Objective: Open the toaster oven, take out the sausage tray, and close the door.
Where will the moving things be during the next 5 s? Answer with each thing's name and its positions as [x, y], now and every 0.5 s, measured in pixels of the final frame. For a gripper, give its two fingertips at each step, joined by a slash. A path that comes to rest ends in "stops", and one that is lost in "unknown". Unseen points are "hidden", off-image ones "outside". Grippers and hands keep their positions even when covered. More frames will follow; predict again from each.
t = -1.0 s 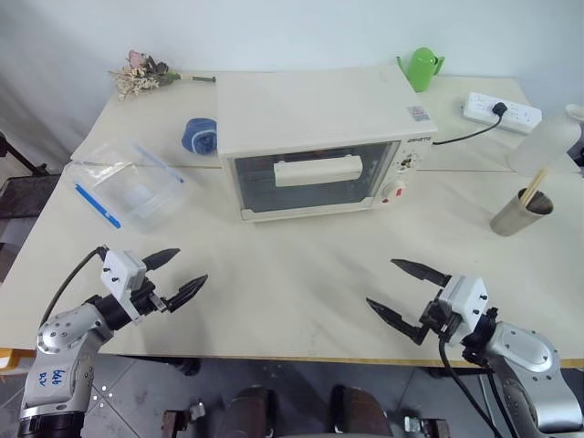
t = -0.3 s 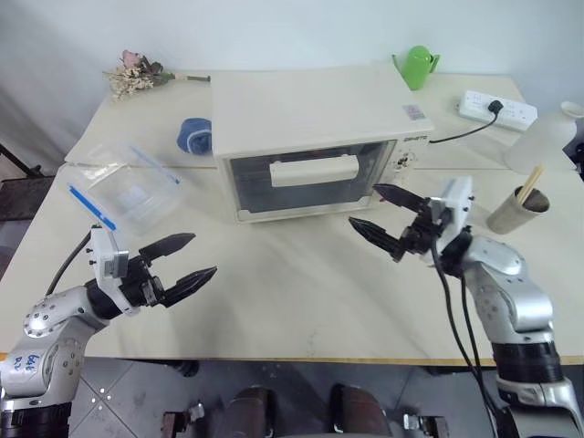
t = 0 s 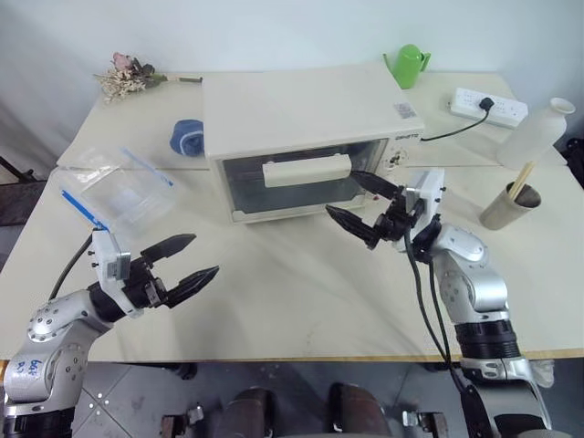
glass oven door with white handle: [301, 181] [311, 208] [316, 213] [312, 234] [307, 247] [306, 248] [303, 249] [299, 249] [300, 249] [301, 248] [307, 245]
metal baking tray: [295, 150] [295, 150] [299, 150] [299, 149] [296, 149] [293, 149] [289, 149] [286, 149] [287, 149] [292, 181] [309, 219]
red sausage: hidden [278, 143] [284, 143] [283, 143] [280, 142] [278, 142] [274, 142] [270, 142] [272, 141] [259, 174] [283, 221]
red sausage: hidden [303, 141] [308, 141] [308, 141] [304, 141] [302, 141] [297, 141] [294, 141] [297, 141] [284, 176] [298, 214]
split red sausage: hidden [312, 141] [317, 141] [317, 140] [313, 140] [311, 140] [307, 140] [303, 140] [306, 140] [306, 175] [324, 212]
left gripper: [196, 235]/[219, 266] [194, 226]/[216, 254] [245, 199]/[248, 203] [263, 224]/[265, 228] [262, 246]/[266, 252] [244, 239]/[258, 254] [221, 224]/[252, 252] [233, 212]/[260, 239] [240, 182]/[266, 212] [235, 182]/[259, 209] [221, 213]/[236, 219]
right gripper: [349, 173]/[326, 206] [339, 217]/[324, 266] [345, 220]/[329, 268] [397, 235]/[372, 276] [416, 206]/[385, 244] [353, 157]/[332, 191] [339, 152]/[327, 162] [311, 152]/[310, 158] [313, 154]/[312, 159] [322, 200]/[322, 205] [341, 237]/[341, 242]

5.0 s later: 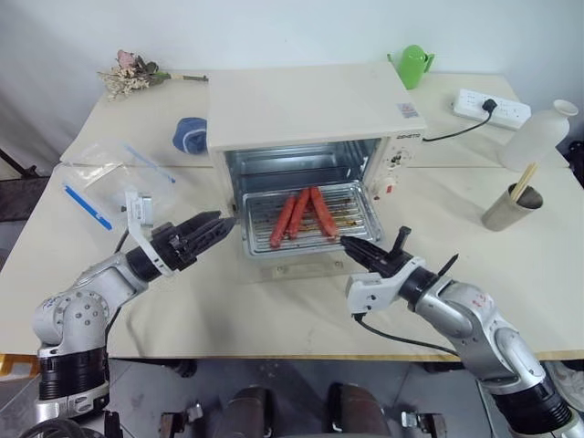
glass oven door with white handle: [307, 245] [305, 245] [305, 245] [306, 245] [310, 245] [309, 245] [300, 193] [302, 179] [304, 179] stops
metal baking tray: [309, 219] [295, 228] [283, 232] [273, 228] [210, 267] [147, 258] [137, 249] [164, 266] [218, 278] [266, 276] [313, 274]
red sausage: [283, 221] [266, 233] [256, 237] [249, 237] [193, 285] [143, 297] [133, 291] [151, 309] [197, 310] [240, 297] [283, 284]
red sausage: [298, 214] [282, 222] [271, 224] [262, 225] [205, 268] [144, 278] [131, 272] [153, 288] [206, 294] [256, 288] [306, 282]
split red sausage: [324, 212] [308, 214] [297, 220] [288, 221] [221, 259] [158, 258] [147, 250] [172, 269] [227, 282] [278, 284] [328, 286]
left gripper: [221, 213]/[236, 219] [237, 230]/[236, 235] [242, 235]/[240, 240] [232, 238]/[231, 243] [176, 289]/[180, 295] [126, 294]/[132, 298] [115, 287]/[120, 291] [133, 302]/[139, 306] [182, 298]/[186, 302] [230, 281]/[232, 286] [279, 265]/[277, 270]
right gripper: [341, 237]/[341, 242] [330, 240]/[331, 245] [319, 244]/[320, 249] [321, 240]/[316, 271] [380, 244]/[371, 267] [381, 255]/[378, 262] [368, 201]/[367, 205] [381, 207]/[376, 222] [399, 236]/[389, 268] [408, 253]/[395, 293] [417, 270]/[400, 319]

